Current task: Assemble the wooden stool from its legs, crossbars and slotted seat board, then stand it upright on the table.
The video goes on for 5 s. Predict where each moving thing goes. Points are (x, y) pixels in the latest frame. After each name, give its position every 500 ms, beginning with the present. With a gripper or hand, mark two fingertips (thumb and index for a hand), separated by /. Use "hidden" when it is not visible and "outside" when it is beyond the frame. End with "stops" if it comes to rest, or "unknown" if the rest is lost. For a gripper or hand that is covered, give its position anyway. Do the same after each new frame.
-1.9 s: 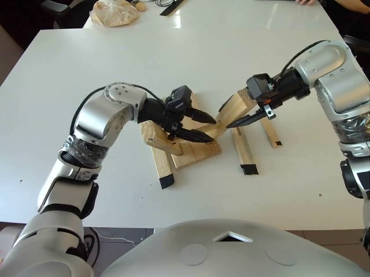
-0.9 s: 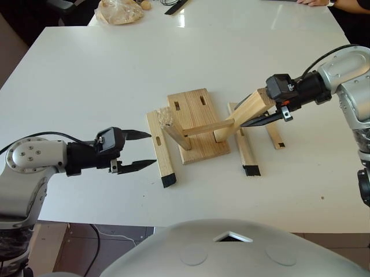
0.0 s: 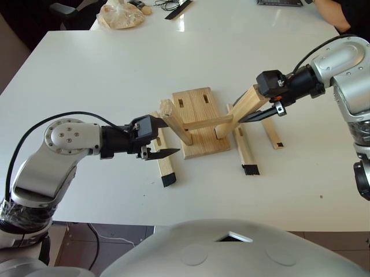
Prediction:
slotted wooden seat board: (201, 122) (189, 123) (190, 122) (190, 122) (191, 123) (191, 123) (190, 131) (190, 143) stops
wooden stool leg: (176, 122) (159, 126) (165, 126) (165, 126) (166, 126) (166, 125) (194, 138) (230, 154) (230, 155) (230, 154) (232, 138)
wooden stool leg: (242, 112) (228, 113) (232, 107) (232, 107) (231, 107) (231, 107) (236, 104) (240, 99) (240, 99) (237, 99) (219, 94)
short wooden crossbar: (208, 123) (194, 126) (198, 123) (198, 123) (198, 123) (198, 123) (211, 125) (228, 127) (228, 127) (227, 127) (219, 119)
wooden leg with black-taped end: (160, 149) (160, 149) (160, 149) (160, 148) (148, 140) (138, 135) (136, 135) stops
wooden leg with black-taped end: (242, 139) (242, 139) (242, 139) (242, 139) (261, 133) (281, 128) (287, 128) stops
short wooden crossbar with taped ends: (272, 132) (272, 132) (272, 132) (272, 132) (276, 126) (285, 120) (289, 118) stops
left gripper: (176, 123)/(180, 149) (159, 116)/(166, 146) (148, 127)/(158, 157) (162, 139)/(175, 167) (145, 131)/(159, 158) (138, 113)/(154, 139) (170, 107)/(185, 136) (207, 108)/(217, 139) (185, 90)/(194, 121) (173, 82)/(180, 112) (170, 93)/(177, 121)
right gripper: (232, 106)/(238, 122) (216, 104)/(222, 125) (243, 93)/(243, 116) (236, 114)/(232, 130) (253, 121)/(250, 135) (264, 116)/(261, 131) (256, 123)/(255, 140) (244, 140)/(246, 158) (244, 160)/(247, 179) (239, 174)/(244, 194) (228, 159)/(229, 176)
person's hand: outside outside outside outside (295, 0)/(293, 1) outside outside outside outside (273, 0)/(273, 5) (273, 0)/(273, 6)

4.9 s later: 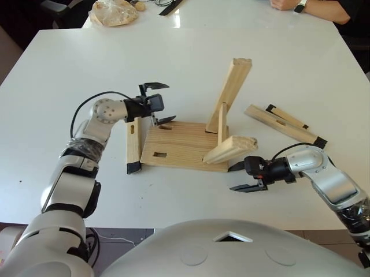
slotted wooden seat board: (185, 145) (205, 148) (205, 145) (206, 143) (204, 138) (202, 134) stops
wooden stool leg: (230, 150) (239, 89) (238, 87) (236, 84) (237, 80) (237, 76) stops
wooden stool leg: (229, 96) (179, 87) (178, 85) (178, 84) (179, 78) (181, 72) stops
short wooden crossbar: (222, 125) (208, 96) (208, 94) (207, 92) (208, 87) (209, 82) stops
wooden leg with black-taped end: (286, 126) (287, 128) (287, 128) (287, 128) (287, 128) (287, 128) (285, 130) (282, 133) stops
short wooden crossbar with taped ends: (287, 117) (290, 118) (290, 118) (290, 118) (290, 118) (290, 118) (291, 118) (292, 118) (293, 117) (294, 117) (297, 87)
left gripper: (169, 87)/(176, 115) (170, 117)/(180, 144) (170, 125)/(181, 153) (170, 133)/(181, 162) (163, 124)/(177, 150) (155, 114)/(173, 139) (156, 114)/(174, 138) (157, 114)/(175, 138) (158, 114)/(175, 138) (158, 113)/(176, 137) (156, 74)/(181, 100)
right gripper: (227, 171)/(230, 189) (233, 113)/(227, 127) (234, 128)/(229, 143) (234, 143)/(231, 158) (272, 118)/(265, 133) (310, 93)/(300, 108) (305, 111)/(299, 126) (295, 121)/(291, 136) (297, 113)/(286, 126) (303, 118)/(295, 126) (306, 94)/(300, 100)

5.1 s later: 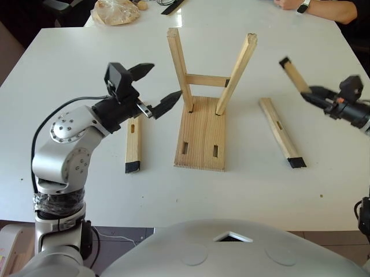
wooden leg with black-taped end: (134, 136) (134, 136) (134, 136) (134, 136) (134, 136) (134, 136) (134, 136) (134, 140) (137, 155) (142, 158) (146, 158)
short wooden crossbar with taped ends: (298, 80) (236, 69) (215, 89) (210, 92) (197, 100) (162, 107) (121, 113) (122, 123) (127, 136) (132, 143) (135, 141)
left gripper: (155, 65)/(183, 91) (221, 57)/(233, 93) (221, 67)/(235, 103) (222, 76)/(230, 99) (209, 86)/(213, 102) (171, 96)/(175, 110) (128, 105)/(132, 116) (130, 117)/(132, 127) (136, 129)/(137, 139) (142, 134)/(145, 144) (143, 132)/(147, 141)
right gripper: (306, 88)/(300, 93) (253, 81)/(253, 96) (236, 98)/(237, 115) (231, 101)/(231, 117) (231, 98)/(231, 114) (241, 90)/(240, 103) (253, 94)/(249, 104) (252, 100)/(247, 110) (251, 101)/(246, 110) (254, 96)/(249, 106) (252, 98)/(248, 107)
person's hand: (275, 0)/(275, 4) (276, 0)/(275, 4) (275, 0)/(275, 4) (275, 0)/(275, 4) (275, 0)/(275, 4) (275, 0)/(275, 4) (275, 0)/(275, 4) (275, 0)/(275, 4) outside outside (297, 0)/(295, 1)

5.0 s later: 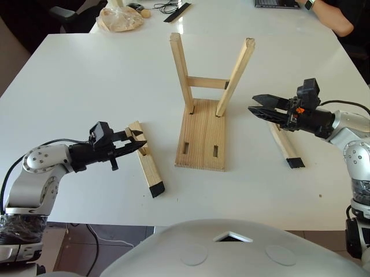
wooden leg with black-taped end: (146, 158) (147, 158) (143, 155) (139, 152) (139, 152) (139, 152) (136, 149) (126, 145) (124, 144) (124, 144) (136, 112)
short wooden crossbar with taped ends: (135, 141) (136, 143) (130, 140) (125, 138) (124, 138) (125, 137) (122, 134) (113, 127) (113, 127) (114, 127) (119, 95)
left gripper: (143, 132)/(147, 141) (136, 138)/(150, 152) (134, 98)/(149, 114) (132, 58)/(149, 76) (134, 68)/(149, 86) (142, 61)/(156, 78) (165, 151)/(174, 168) (123, 161)/(129, 178) (112, 155)/(121, 171) (113, 149)/(126, 165) (122, 117)/(136, 130)
right gripper: (252, 98)/(248, 107) (252, 96)/(247, 107) (252, 96)/(247, 106) (252, 96)/(247, 106) (251, 96)/(247, 107) (251, 96)/(246, 106) (252, 101)/(247, 111) (255, 104)/(250, 113) (257, 105)/(251, 113) (258, 104)/(251, 113) (253, 92)/(248, 103)

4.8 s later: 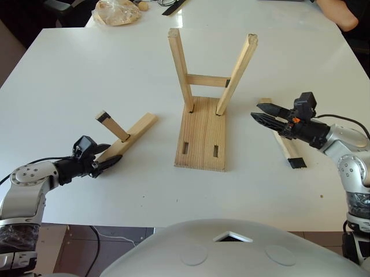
slotted wooden seat board: (202, 133) (202, 133) (202, 133) (202, 133) (202, 133) (202, 133) (202, 133) (202, 133) (205, 130) (208, 127) (210, 125)
wooden stool leg: (237, 75) (237, 75) (237, 75) (237, 75) (237, 75) (237, 75) (237, 75) (237, 75) (235, 71) (236, 68) (238, 66)
wooden leg with black-taped end: (124, 144) (154, 65) (180, 24) (229, 50) (242, 67) (240, 71) (252, 95) (253, 117) (252, 119) (252, 120) (250, 122)
short wooden crossbar with taped ends: (113, 126) (127, 48) (142, 1) (159, 18) (163, 40) (165, 49) (198, 87) (210, 118) (210, 120) (211, 122) (211, 126)
left gripper: (112, 145)/(123, 155) (138, 75)/(154, 92) (160, 44)/(178, 62) (188, 71)/(203, 96) (194, 91)/(207, 116) (196, 91)/(205, 118) (168, 119)/(178, 140) (162, 135)/(173, 154) (170, 134)/(180, 154) (172, 132)/(183, 152) (173, 129)/(184, 149)
right gripper: (256, 105)/(250, 114) (247, 73)/(243, 87) (238, 58)/(236, 74) (235, 50)/(234, 70) (225, 51)/(230, 74) (221, 56)/(226, 79) (236, 84)/(238, 104) (238, 110)/(239, 127) (238, 111)/(239, 129) (237, 112)/(238, 130) (235, 115)/(237, 133)

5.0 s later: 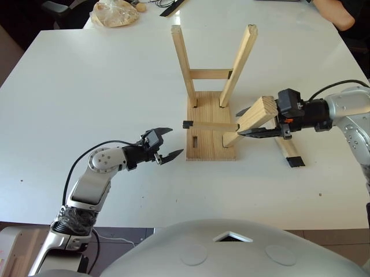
wooden stool leg: (238, 66) (233, 64) (230, 62) (230, 62) (230, 62) (230, 62) (230, 62) (230, 62) (230, 62) (231, 63) (237, 66)
wooden stool leg: (184, 66) (180, 64) (176, 62) (176, 62) (176, 62) (176, 62) (176, 62) (176, 62) (176, 62) (178, 62) (184, 61)
short wooden crossbar: (211, 74) (207, 72) (203, 70) (203, 70) (203, 70) (203, 70) (203, 70) (203, 70) hidden (204, 70) (209, 71)
wooden leg with black-taped end: (250, 122) (245, 118) (243, 114) (243, 114) (243, 114) (243, 114) (243, 114) (243, 114) (243, 114) (242, 116) (240, 121)
wooden leg with black-taped end: (282, 133) (282, 133) (282, 133) (282, 133) (279, 134) (286, 78) (281, 40) (258, 31) (236, 45) (219, 55) (191, 70)
short wooden crossbar with taped ends: (211, 126) (207, 123) (205, 119) stops
left gripper: (173, 129)/(184, 149) (174, 129)/(185, 149) (175, 129)/(186, 149) (160, 133)/(173, 151) (152, 133)/(168, 149) (143, 59)/(168, 78) (161, 11)/(194, 31) (222, 2)/(258, 22) (257, 5)/(276, 40) (255, 31)/(264, 65) (227, 47)/(232, 80)
right gripper: (235, 115)/(237, 133) (230, 114)/(232, 133) (240, 114)/(240, 134) (301, 118)/(289, 130) (294, 143)/(279, 153) (303, 102)/(288, 111) (301, 72)/(288, 85) (279, 57)/(274, 84) (266, 78)/(268, 105) (269, 84)/(273, 114) (273, 68)/(286, 98)

